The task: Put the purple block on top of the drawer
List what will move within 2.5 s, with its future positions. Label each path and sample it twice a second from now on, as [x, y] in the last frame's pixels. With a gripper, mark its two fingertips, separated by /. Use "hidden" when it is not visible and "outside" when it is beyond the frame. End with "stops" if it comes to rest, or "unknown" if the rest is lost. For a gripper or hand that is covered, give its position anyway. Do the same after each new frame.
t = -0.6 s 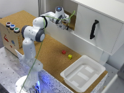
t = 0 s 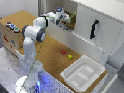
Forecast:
gripper: [67, 22]/[62, 20] [68, 22]/[62, 20] [66, 22]/[64, 21] [66, 21]/[63, 20] [64, 20]/[61, 20] [60, 20]/[58, 20]

